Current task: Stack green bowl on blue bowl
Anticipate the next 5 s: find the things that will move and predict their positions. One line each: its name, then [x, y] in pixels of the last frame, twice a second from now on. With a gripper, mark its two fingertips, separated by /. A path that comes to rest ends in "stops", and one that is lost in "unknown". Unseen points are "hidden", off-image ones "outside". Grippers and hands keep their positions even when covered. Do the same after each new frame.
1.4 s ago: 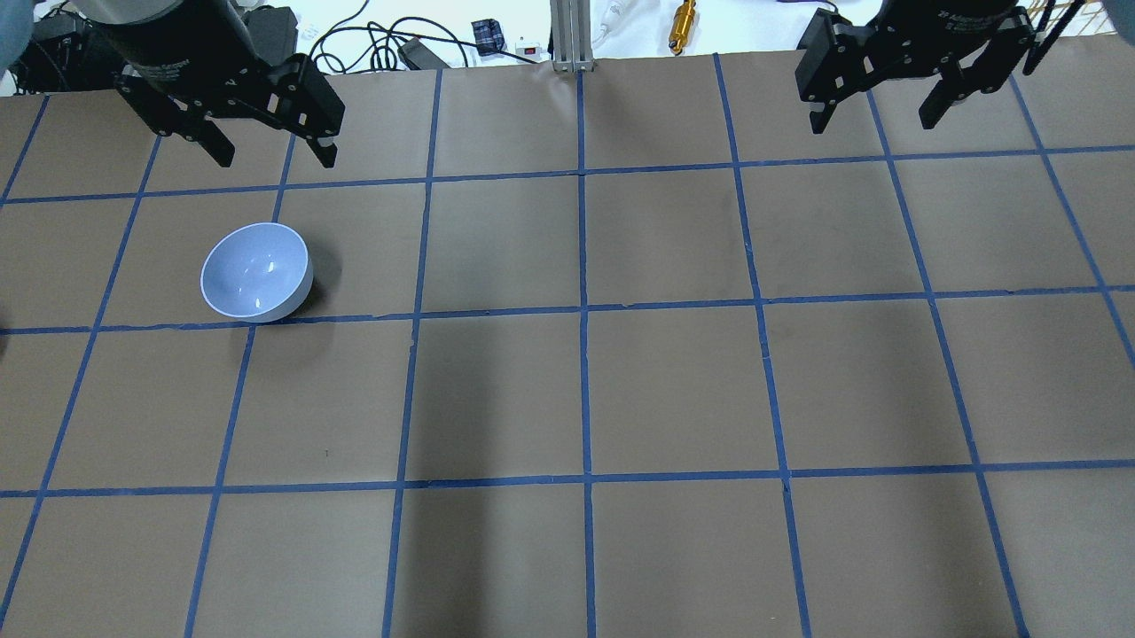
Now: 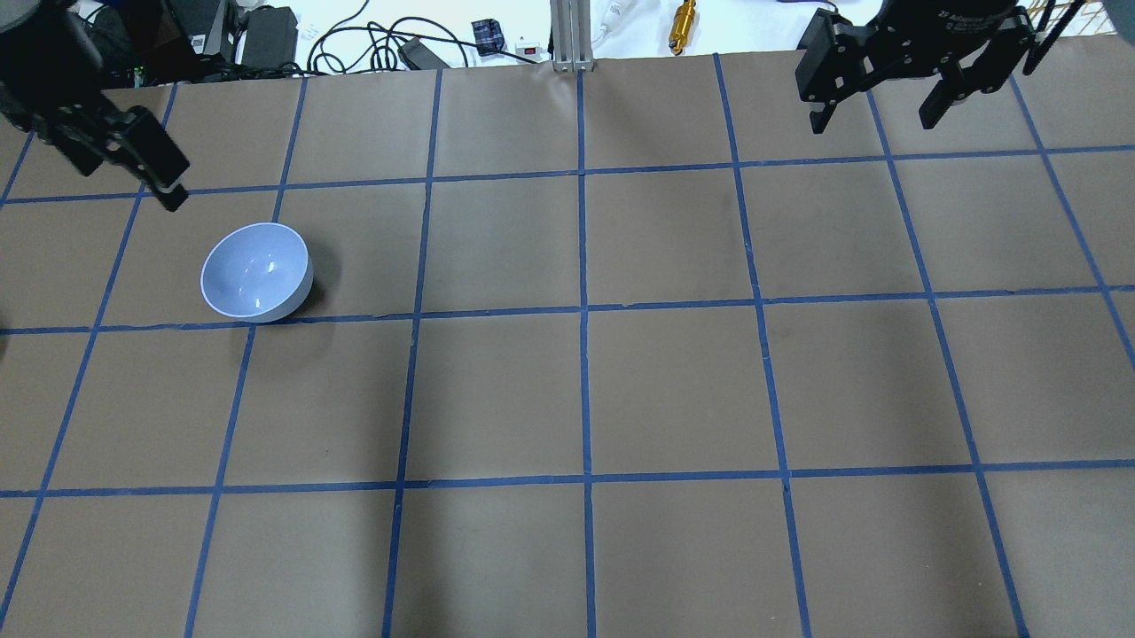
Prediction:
robot's left gripper: [99, 171]/[179, 203] outside outside outside outside outside outside outside outside outside outside

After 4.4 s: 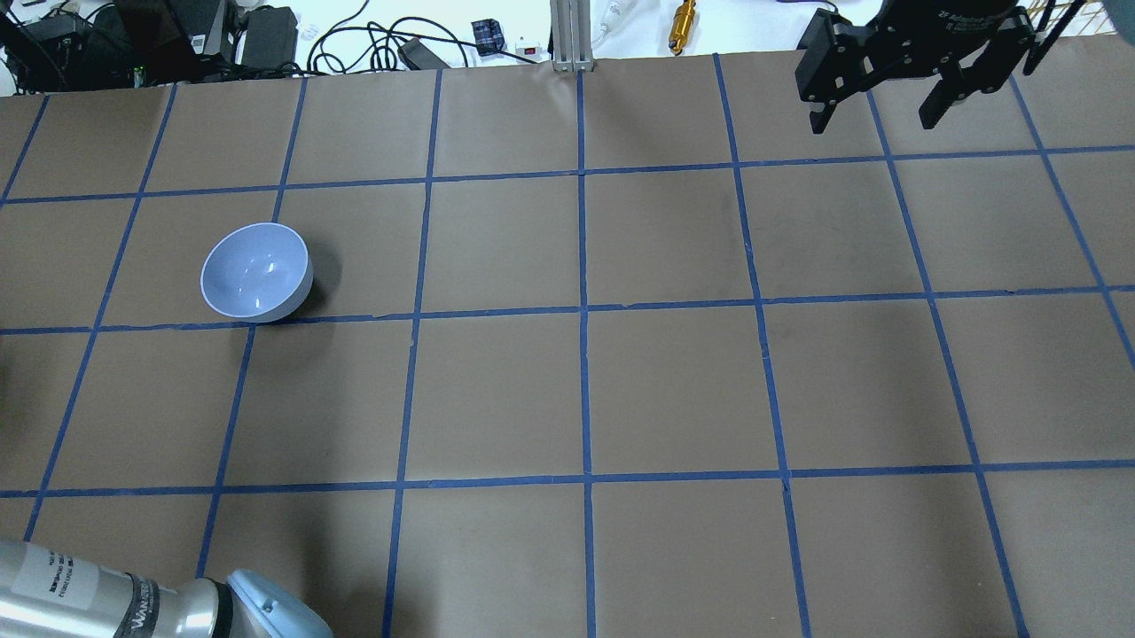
green bowl: hidden hidden [0, 222] [85, 233] [170, 244] [244, 255] [248, 263] stops
robot's left gripper: outside outside outside [107, 249]/[107, 253] [223, 276]/[223, 280] [243, 305]/[243, 308] [243, 303]/[243, 307] [238, 255]/[245, 302] [181, 203]/[212, 263] [187, 197]/[254, 230] [252, 211]/[340, 212]

